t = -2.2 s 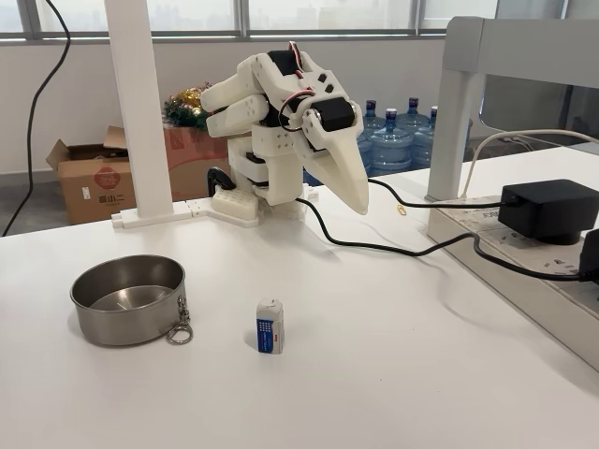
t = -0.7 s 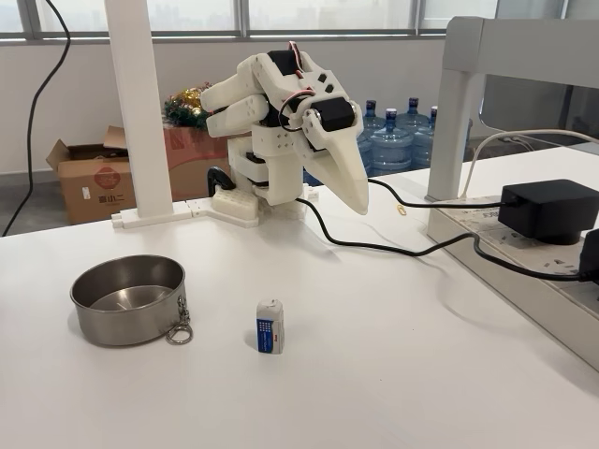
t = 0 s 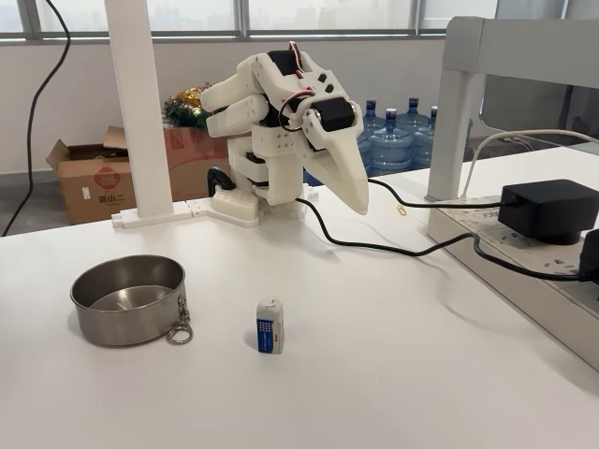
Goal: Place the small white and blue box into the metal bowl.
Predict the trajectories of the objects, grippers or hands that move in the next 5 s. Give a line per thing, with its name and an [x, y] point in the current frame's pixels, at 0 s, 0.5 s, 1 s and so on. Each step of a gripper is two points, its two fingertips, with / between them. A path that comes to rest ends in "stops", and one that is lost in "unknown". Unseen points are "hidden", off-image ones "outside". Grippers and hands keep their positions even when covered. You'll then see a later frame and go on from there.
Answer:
gripper: [368, 216]/[368, 215] [367, 216]/[367, 216] [335, 193]/[335, 192] [335, 187]/[335, 187] [307, 205]/[306, 205] [293, 230]/[292, 230] [276, 256]/[259, 255] [277, 284]/[244, 284] [284, 287]/[249, 288] [285, 298]/[238, 299] [286, 319]/[238, 320]

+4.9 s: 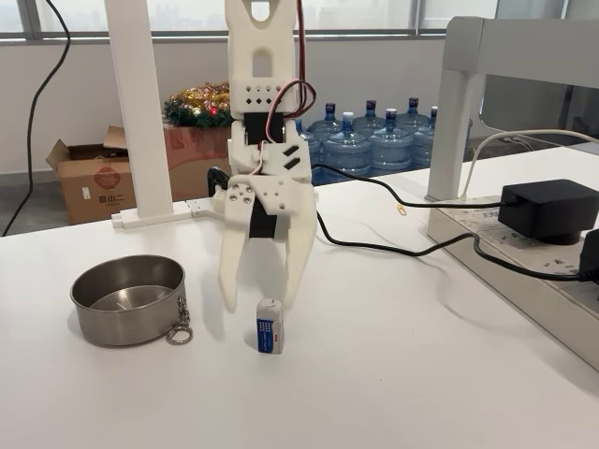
small white and blue box: [270, 326] [270, 326] [269, 326] [238, 307] [201, 282] [163, 257] [124, 243] [118, 231] [141, 299] [137, 301] [133, 303]
gripper: [286, 314]/[238, 315] [288, 336]/[240, 337] [292, 338]/[248, 341] [292, 336]/[273, 337] [273, 312]/[257, 312] [171, 248]/[156, 246] [115, 238]/[99, 234] [118, 214]/[98, 210] [152, 212]/[134, 207] [380, 197]/[380, 196] [392, 190]/[393, 190]

